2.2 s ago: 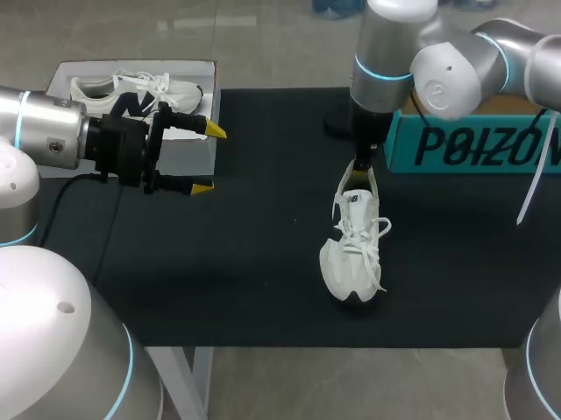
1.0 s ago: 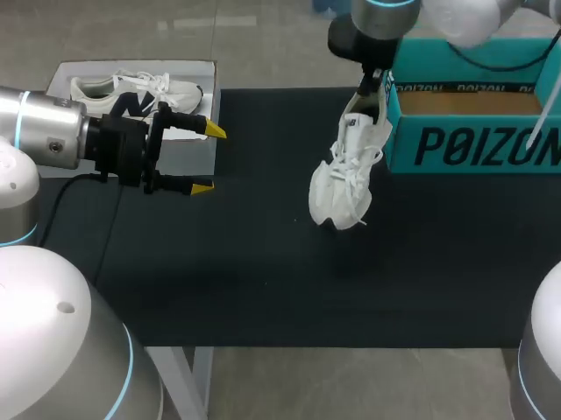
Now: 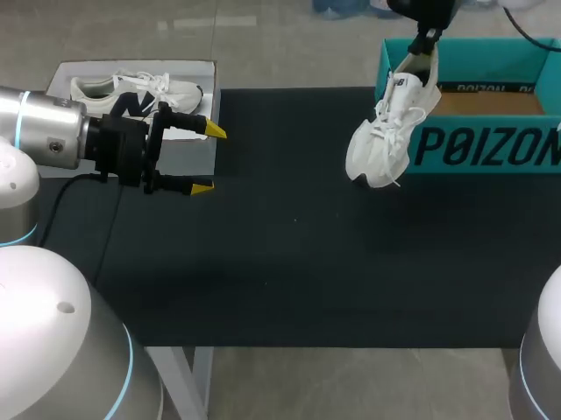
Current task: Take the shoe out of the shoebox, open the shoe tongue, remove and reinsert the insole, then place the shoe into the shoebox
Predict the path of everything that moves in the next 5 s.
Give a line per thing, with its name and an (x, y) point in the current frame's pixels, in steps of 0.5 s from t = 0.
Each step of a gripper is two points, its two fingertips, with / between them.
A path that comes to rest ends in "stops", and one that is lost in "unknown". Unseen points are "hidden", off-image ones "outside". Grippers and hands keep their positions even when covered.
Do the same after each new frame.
white sneaker: (392, 124) (424, 96) (443, 86) (463, 76) (475, 73) (478, 81) (480, 89) (479, 97) (478, 109) (476, 121) (473, 128)
robot's right gripper: (424, 56)/(426, 53) (473, 36)/(476, 34) (523, 32)/(527, 30) (528, 31)/(532, 29) (550, 28)/(554, 27) (554, 41)/(559, 40) (546, 67)/(550, 67) (545, 80)/(549, 80) (544, 100)/(548, 100) (540, 113)/(543, 113) (536, 123)/(540, 123)

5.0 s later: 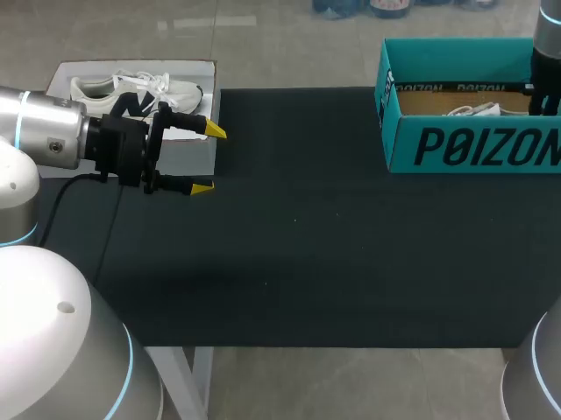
robot's left gripper: (224, 138)/(213, 183) (224, 138)/(213, 183) (224, 138)/(213, 183) (224, 138)/(213, 183) (181, 115)/(158, 149) (131, 132)/(96, 149) (124, 129)/(86, 142) (124, 129)/(86, 143) (106, 123)/(63, 127) (81, 113)/(40, 117) (73, 97)/(34, 99)
robot's right gripper: (536, 123)/(540, 123) (527, 114)/(545, 115) (511, 88)/(554, 86) stops

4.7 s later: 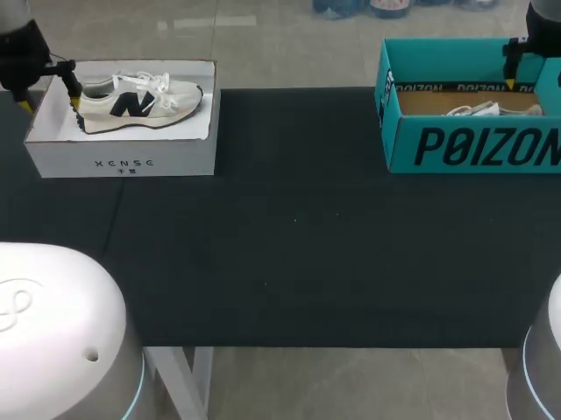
white sneaker with black logo: (135, 103) (135, 103) (135, 103) (135, 103) (135, 103) (135, 103) (136, 102) (133, 97) (131, 87) (144, 71) (193, 85)
robot's left gripper: (76, 108)/(35, 110) (75, 92)/(37, 92) (85, 87)/(48, 88) (93, 88)/(57, 89) (94, 90)/(58, 92) (85, 90)/(69, 91) (80, 92)/(74, 92) (75, 88)/(72, 89) (67, 75)/(64, 75) (74, 53)/(70, 53) (123, 63)/(120, 63)

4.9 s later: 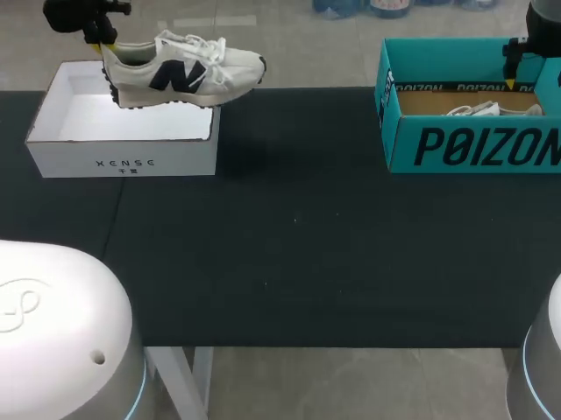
white sneaker with black logo: (181, 73) (240, 134) (280, 168) (325, 205) (321, 218) (319, 226) stops
robot's left gripper: (110, 54)/(107, 54) (169, 110)/(165, 109) (206, 139)/(202, 138) (255, 177)/(252, 176) (257, 192)/(253, 192) (252, 209)/(249, 209) (260, 203)/(238, 201) (251, 194)/(207, 205) (233, 204)/(199, 232) (228, 203)/(200, 234) (220, 197)/(199, 237)

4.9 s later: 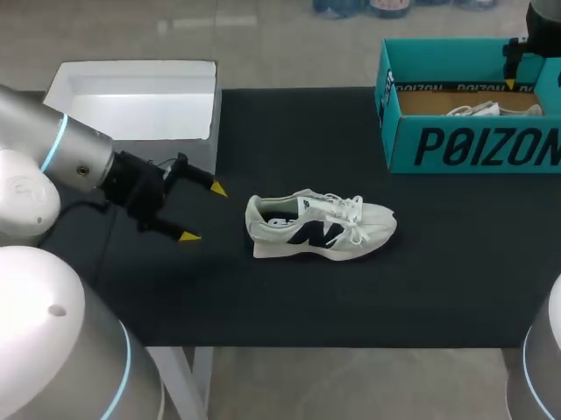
robot's left gripper: (223, 198)/(200, 235) (217, 207)/(204, 250) (214, 211)/(208, 249) (237, 210)/(232, 244) (250, 214)/(247, 247) (257, 216)/(254, 249) (256, 218)/(254, 251) (260, 219)/(258, 251) (260, 219)/(259, 251) stops

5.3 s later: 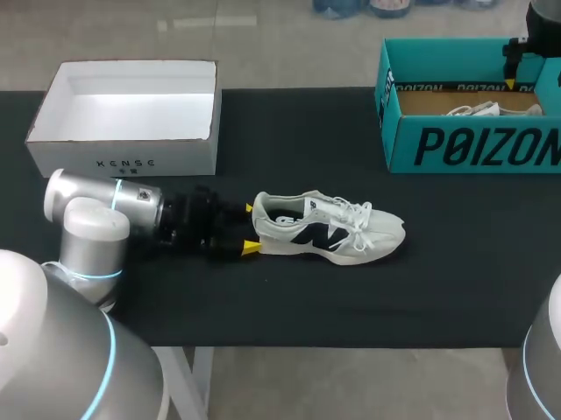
robot's right gripper: (512, 86)/(556, 84) (504, 86)/(549, 86) (457, 116)/(505, 115) (432, 139)/(479, 137) (425, 148)/(472, 146) (381, 191)/(430, 188) (348, 202)/(397, 200) (309, 206)/(355, 203) (288, 214)/(332, 209) (299, 213)/(341, 209) (315, 210)/(343, 208)

